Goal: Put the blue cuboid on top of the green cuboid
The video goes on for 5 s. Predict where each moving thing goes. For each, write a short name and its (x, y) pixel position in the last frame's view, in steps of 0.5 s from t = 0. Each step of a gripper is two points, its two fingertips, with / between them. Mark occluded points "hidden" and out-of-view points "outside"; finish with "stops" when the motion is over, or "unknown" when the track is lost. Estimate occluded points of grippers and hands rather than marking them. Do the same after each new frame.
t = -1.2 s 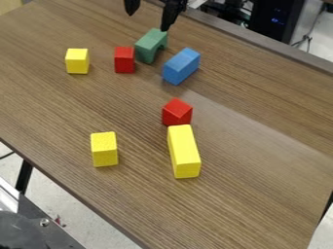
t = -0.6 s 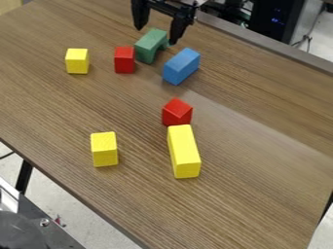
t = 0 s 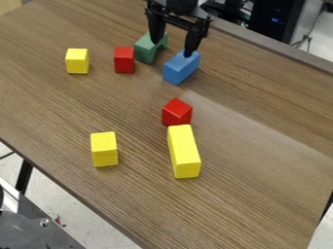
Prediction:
blue cuboid: (182, 66) (182, 66) (182, 66) (182, 66) (180, 64) (177, 59) (172, 48) (167, 36) (163, 25) (159, 25) (154, 25)
black robot gripper: (155, 43)/(187, 57) (162, 49)/(192, 61) (169, 52)/(198, 62) (172, 58)/(194, 68) (172, 56)/(191, 66) (169, 51)/(189, 61) (164, 40)/(184, 50) (160, 29)/(180, 39) (155, 18)/(175, 28) (151, 18)/(171, 27) (147, 18)/(166, 27)

